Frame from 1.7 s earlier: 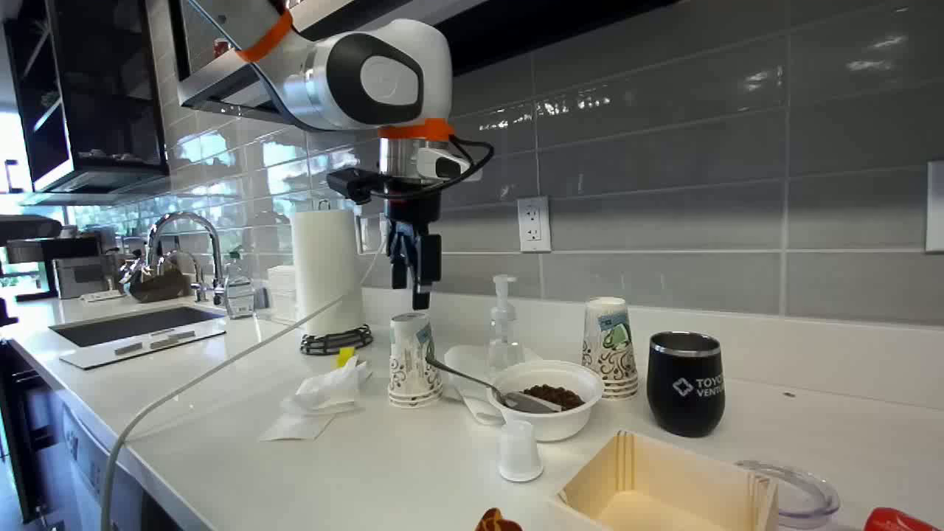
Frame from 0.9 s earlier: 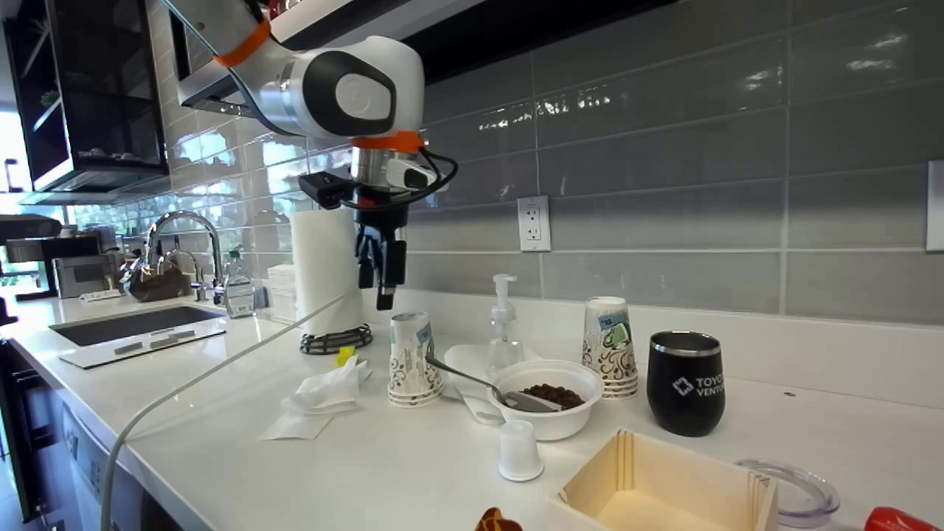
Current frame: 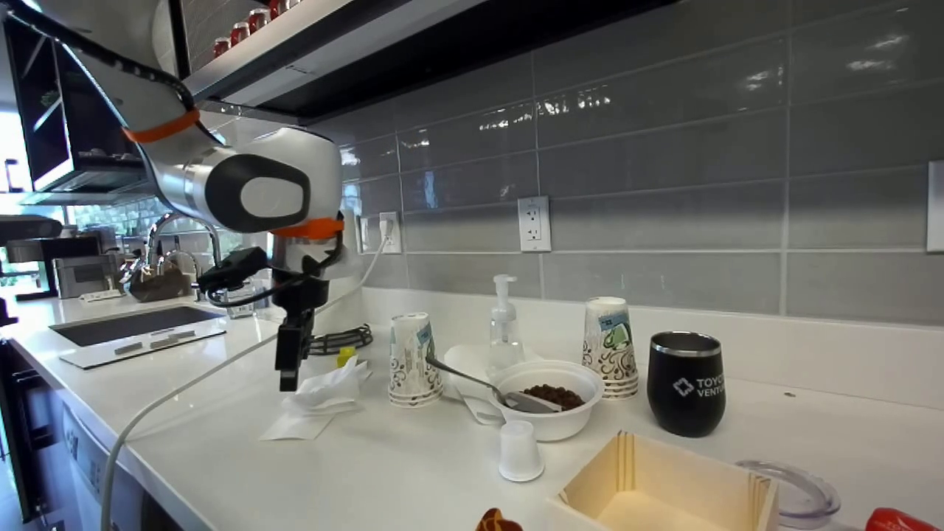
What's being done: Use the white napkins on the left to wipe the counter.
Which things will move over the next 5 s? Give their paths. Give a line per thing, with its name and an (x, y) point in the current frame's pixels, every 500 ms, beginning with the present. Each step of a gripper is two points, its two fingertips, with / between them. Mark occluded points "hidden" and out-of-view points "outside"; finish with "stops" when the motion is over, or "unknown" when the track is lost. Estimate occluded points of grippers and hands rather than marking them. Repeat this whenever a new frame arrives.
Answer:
white paper napkins: (317, 401) (317, 401) (318, 400) (320, 399) (314, 404) (299, 394) (294, 398) (294, 399) (298, 392) (299, 396) (299, 401)
gripper: (289, 387)/(299, 358) (278, 414)/(295, 380) (291, 419)/(300, 398) (301, 406)/(301, 405) (294, 390)/(294, 389) (266, 353)/(266, 352) (258, 366)/(258, 366) (257, 378)/(257, 379) (271, 356)/(271, 356) (273, 371)/(273, 371) (275, 386)/(275, 386)

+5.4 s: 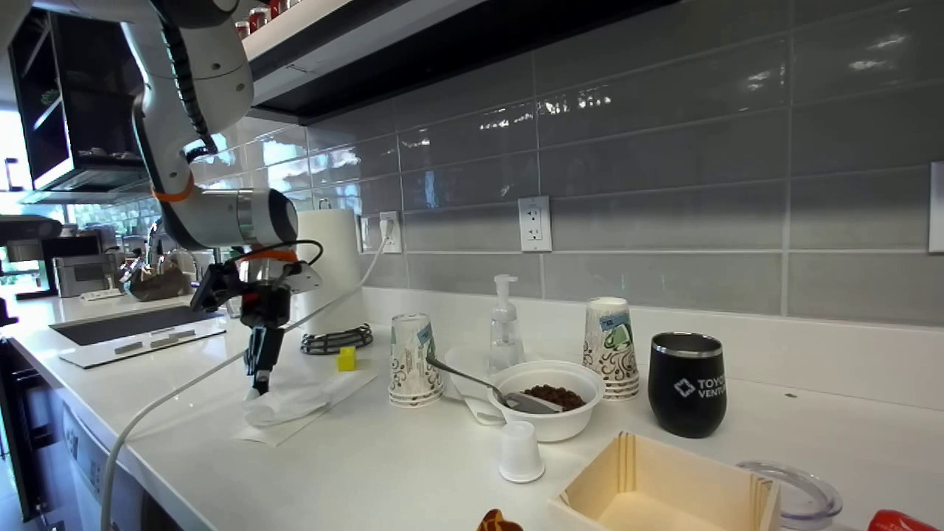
gripper: (260, 395)/(260, 395) (254, 409)/(253, 409) (254, 411)/(253, 412) (258, 413)/(250, 414) (262, 412)/(253, 405) (268, 399)/(263, 386) (269, 377)/(272, 362) (275, 364)/(288, 347) (260, 399)/(293, 386) (235, 419)/(280, 412) (245, 418)/(285, 410)

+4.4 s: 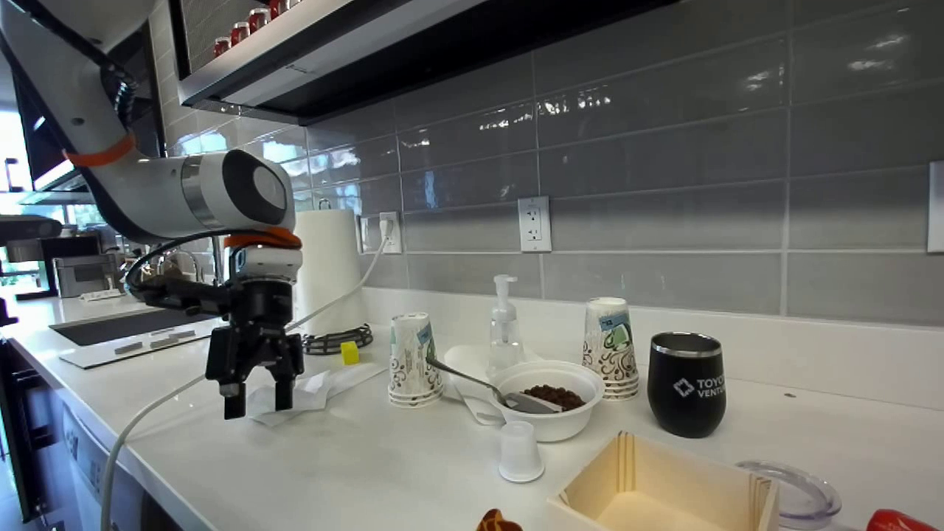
white paper napkins: (304, 392) (306, 389) (309, 386) (317, 379) (317, 374) (315, 369) (312, 364) (310, 363) (307, 362) (306, 359) (314, 352)
gripper: (238, 416)/(282, 408) (241, 421)/(282, 414) (274, 404)/(305, 390) (302, 395)/(322, 377) (320, 373)/(329, 354) (324, 359)/(326, 340) (327, 350)/(324, 332) (321, 356)/(314, 338) (323, 372)/(316, 354) (324, 373)/(320, 362) (327, 362)/(327, 362)

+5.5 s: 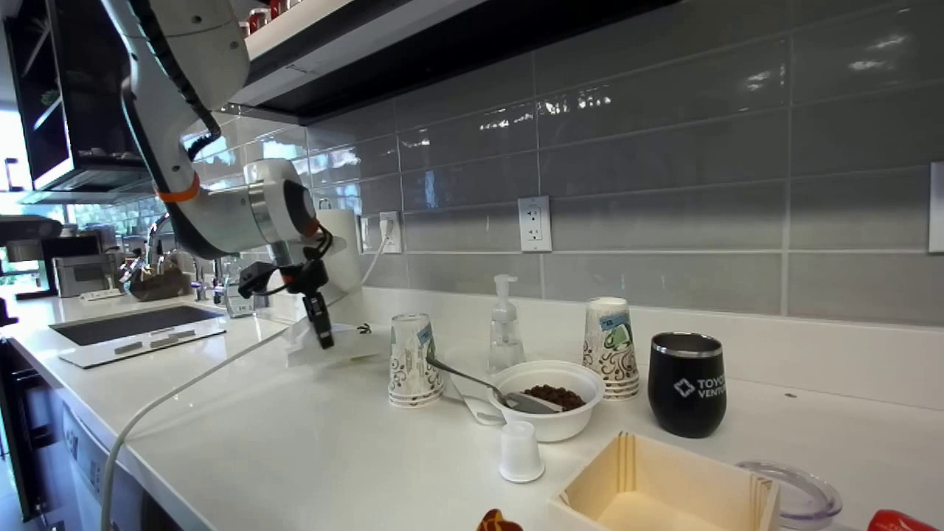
white paper napkins: (320, 341) (306, 338) (288, 371) (275, 409) (272, 450) (298, 464) (359, 448) (380, 426) (357, 396) (342, 397) (328, 402)
gripper: (329, 344)/(328, 344) (314, 342)/(314, 341) (282, 395)/(283, 395) (260, 416)/(262, 415) (240, 449)/(241, 448) (271, 473)/(273, 472) (341, 459)/(343, 458) (364, 412)/(365, 411) (339, 398)/(340, 396) (299, 400)/(300, 399) (294, 405)/(295, 404)

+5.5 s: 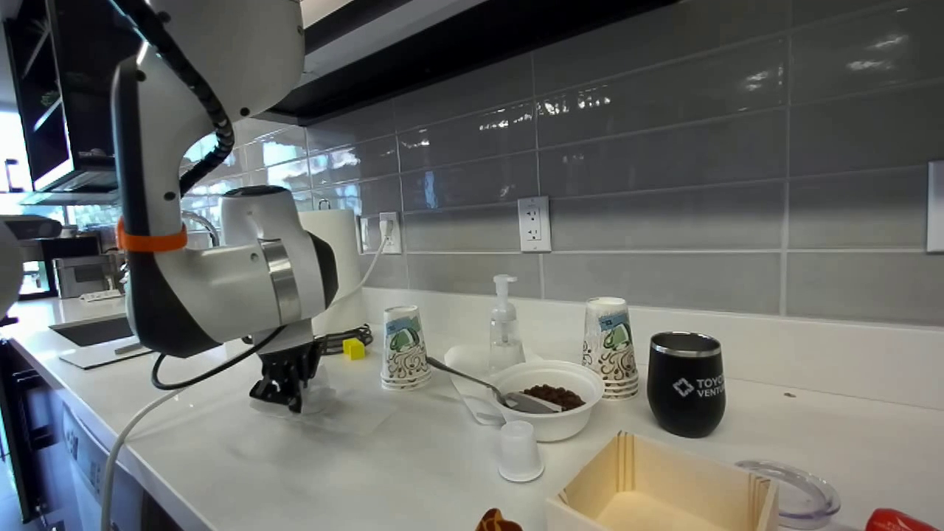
white paper napkins: (316, 407) (332, 417) (328, 432) (322, 399) (301, 405) (296, 417) (318, 410) (344, 406) (351, 410) (304, 411) (320, 410)
gripper: (298, 408)/(299, 407) (312, 417)/(313, 415) (301, 444)/(303, 444) (310, 395)/(311, 395) (283, 403)/(284, 403) (267, 423)/(268, 422) (277, 426)/(277, 426) (329, 410)/(329, 409) (343, 419)/(344, 419) (287, 419)/(288, 418) (291, 407)/(292, 407)

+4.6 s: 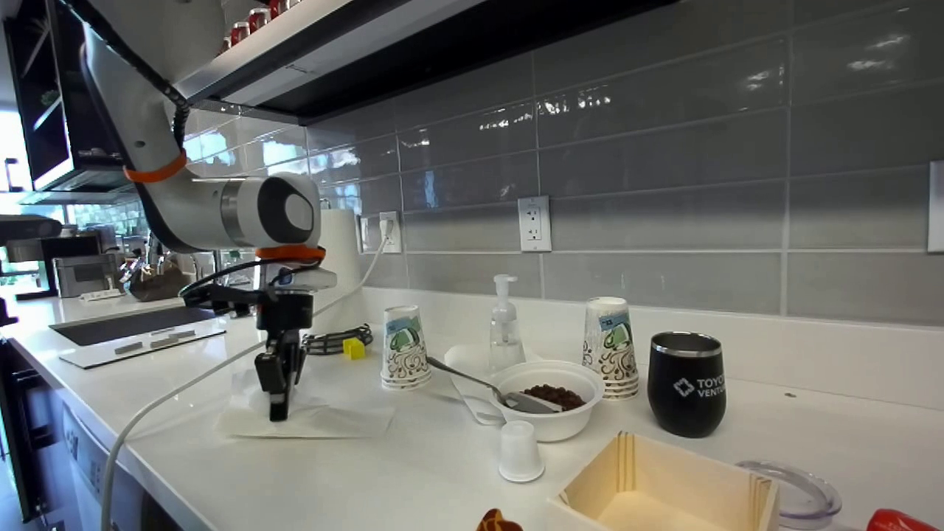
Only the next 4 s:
white paper napkins: (293, 412) (327, 410) (353, 410) (332, 413) (313, 392) (309, 363) (307, 341) (308, 348) (308, 356)
gripper: (280, 417)/(281, 417) (302, 405)/(302, 405) (343, 416)/(343, 416) (317, 423)/(317, 423) (298, 402)/(298, 401) (310, 369)/(310, 368) (308, 350)/(307, 349) (306, 349)/(302, 347) (316, 344)/(301, 337)

